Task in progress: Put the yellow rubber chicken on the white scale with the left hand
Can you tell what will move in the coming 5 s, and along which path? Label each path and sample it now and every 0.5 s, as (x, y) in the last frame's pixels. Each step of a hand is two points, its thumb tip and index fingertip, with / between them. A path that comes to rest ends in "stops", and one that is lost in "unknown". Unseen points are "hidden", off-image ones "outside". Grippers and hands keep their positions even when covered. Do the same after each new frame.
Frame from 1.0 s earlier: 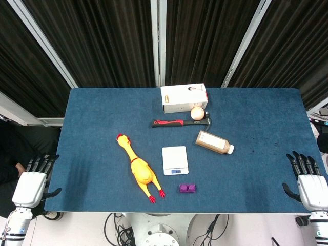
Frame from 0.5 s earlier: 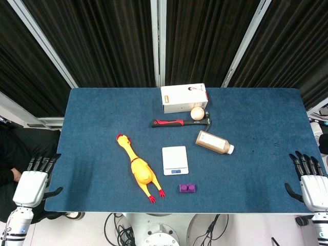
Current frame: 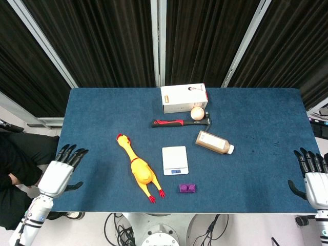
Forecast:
yellow rubber chicken: (140, 168) (140, 168) (140, 168) (139, 166) (137, 162) (135, 153) (151, 150) (163, 152) (169, 154) (172, 156) (175, 156)
left robot hand: (83, 182)/(88, 150) (120, 185)/(137, 157) (134, 184)/(156, 161) (137, 179)/(156, 161) (136, 175)/(150, 156) (137, 165)/(146, 143) (154, 162)/(160, 139) (166, 164)/(173, 141) (173, 165)/(179, 142) (176, 167)/(182, 145) (180, 167)/(189, 136)
right robot hand: (289, 180)/(294, 151) (294, 181)/(301, 151) (300, 181)/(308, 151) (300, 181)/(309, 151) (298, 181)/(305, 151) (302, 180)/(310, 151) (306, 181)/(316, 151) (309, 181)/(320, 151) stops

